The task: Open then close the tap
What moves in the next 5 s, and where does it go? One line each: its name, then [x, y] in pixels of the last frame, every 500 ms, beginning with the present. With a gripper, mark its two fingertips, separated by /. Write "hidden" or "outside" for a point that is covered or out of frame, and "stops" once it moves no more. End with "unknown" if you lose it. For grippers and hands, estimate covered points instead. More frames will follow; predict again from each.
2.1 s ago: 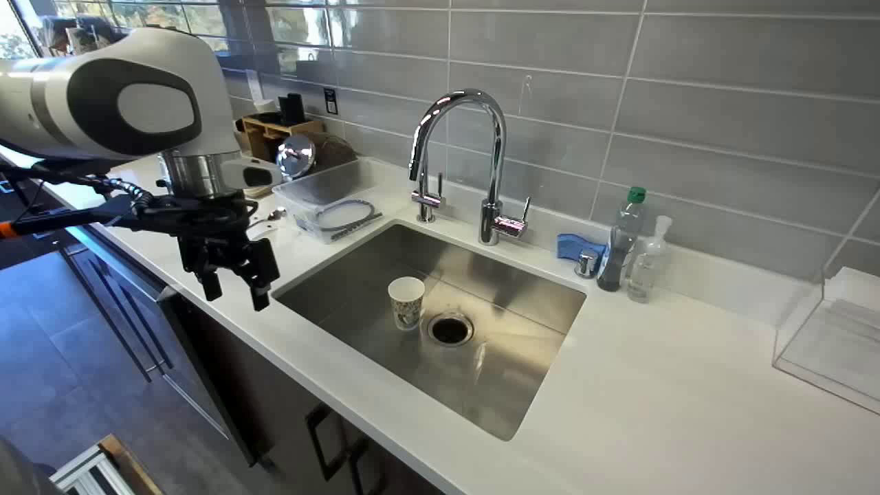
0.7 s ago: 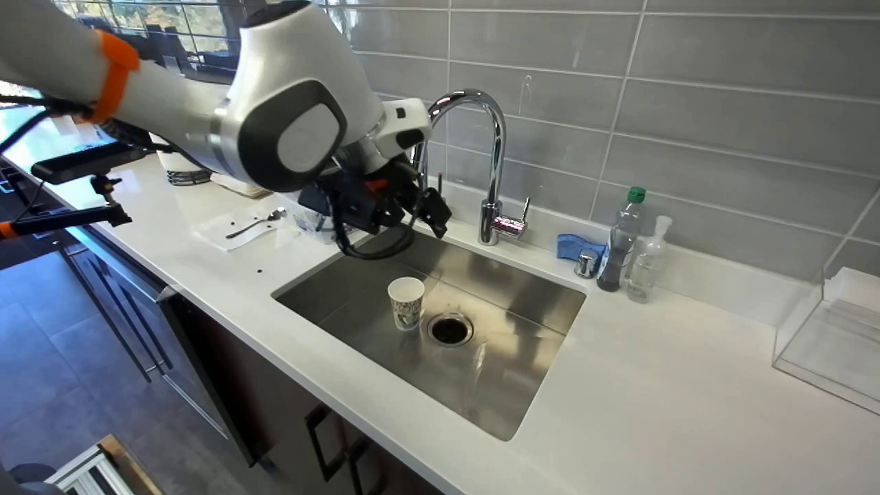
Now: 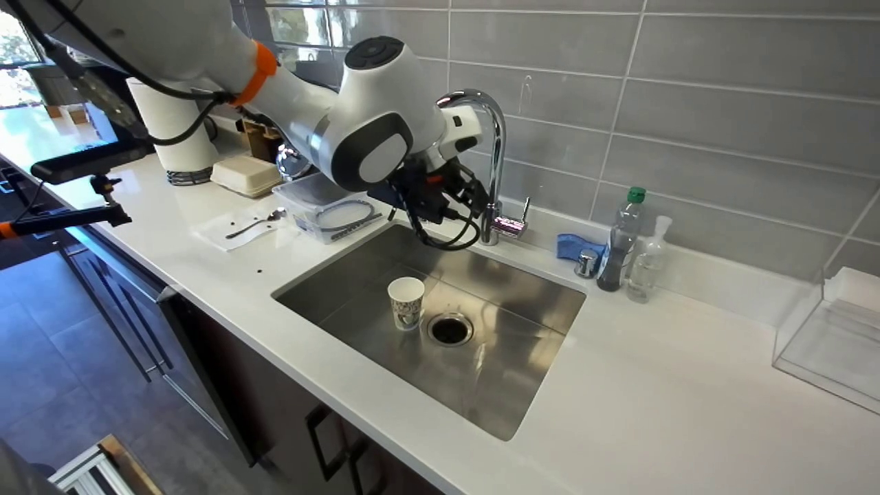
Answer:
gripper: [476, 214]/[440, 201] [490, 197]/[453, 185] [528, 195]/[489, 182] [538, 219]/[515, 209] [526, 208]/[522, 206] [530, 204]/[529, 203] [553, 207]/[534, 194] [554, 213]/[526, 192] [542, 218]/[519, 196] [539, 215]/[517, 193] [541, 208]/[523, 190]

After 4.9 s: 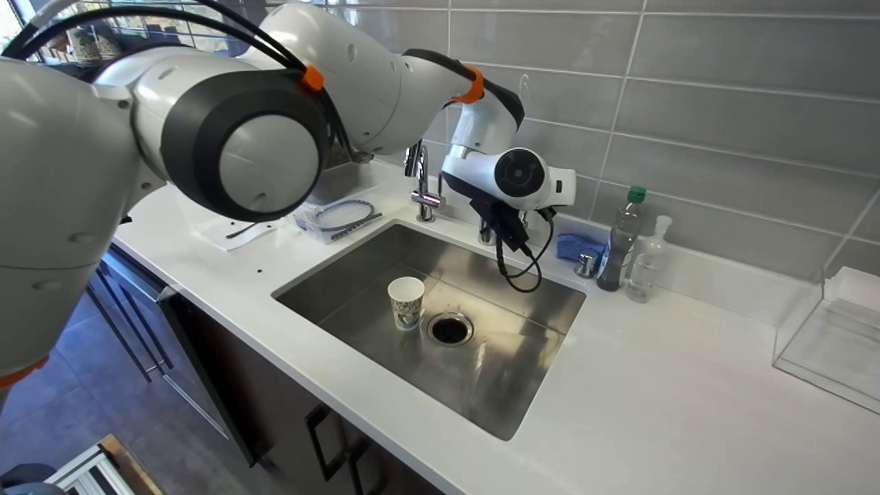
gripper: [540, 209]/[521, 190] [540, 208]/[524, 191] [536, 204]/[527, 195] [532, 204]/[525, 197] [532, 203]/[527, 199] [533, 204]/[528, 200] [536, 208]/[532, 204] [536, 207]/[531, 204] [527, 201]/[523, 198] [524, 205]/[511, 197] [516, 200]/[482, 184]

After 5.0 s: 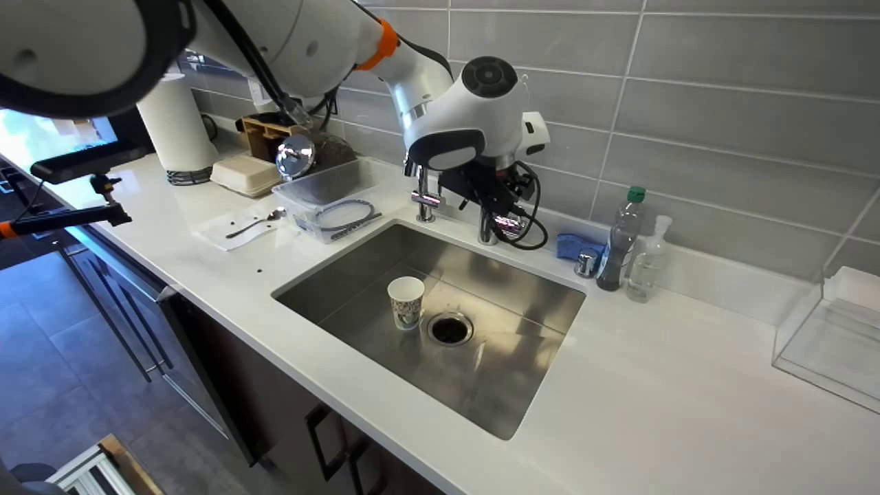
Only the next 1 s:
gripper: [516, 200]/[482, 184] [506, 198]/[463, 182] [465, 157]/[420, 138]

